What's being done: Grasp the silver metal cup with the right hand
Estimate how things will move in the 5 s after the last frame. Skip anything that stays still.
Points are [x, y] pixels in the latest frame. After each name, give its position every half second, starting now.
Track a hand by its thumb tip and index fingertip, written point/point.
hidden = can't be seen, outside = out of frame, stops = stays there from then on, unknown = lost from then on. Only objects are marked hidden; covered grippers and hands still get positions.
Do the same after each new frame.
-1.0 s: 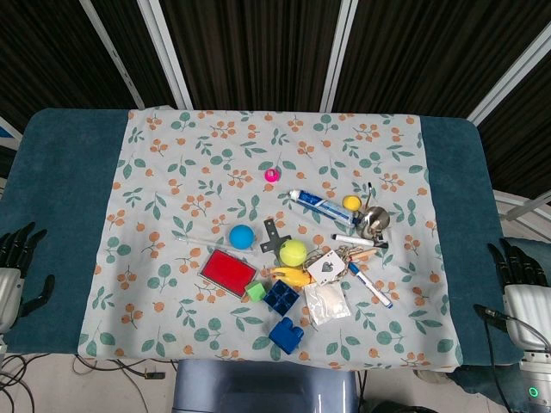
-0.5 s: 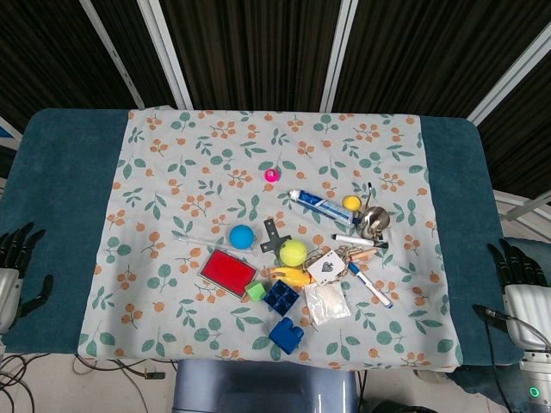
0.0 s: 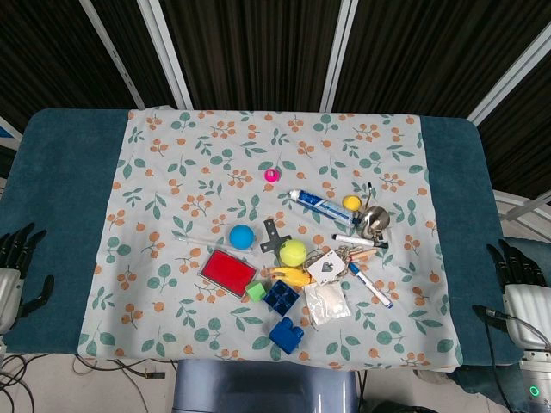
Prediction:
silver metal cup with spout: [373, 221] [373, 221] [373, 221] [373, 221] [373, 221] [373, 221] [373, 221] [372, 222] [370, 221] [368, 215] [364, 212]
left robot hand: [50, 277]/[45, 231] [45, 278]/[37, 232] [45, 276]/[38, 230] [44, 275]/[39, 229] [43, 274]/[38, 228] [43, 273]/[37, 227] [43, 273]/[37, 228] [42, 273]/[36, 228] [40, 272]/[34, 227] stops
right robot hand: [474, 308]/[488, 246] [463, 301]/[472, 240] [433, 265]/[437, 203] [404, 241]/[409, 186] [383, 239]/[389, 187] [376, 239]/[382, 191] [372, 240]/[377, 198] [368, 239]/[373, 204] [366, 237]/[371, 206] [368, 230]/[372, 198] [367, 229]/[367, 193]

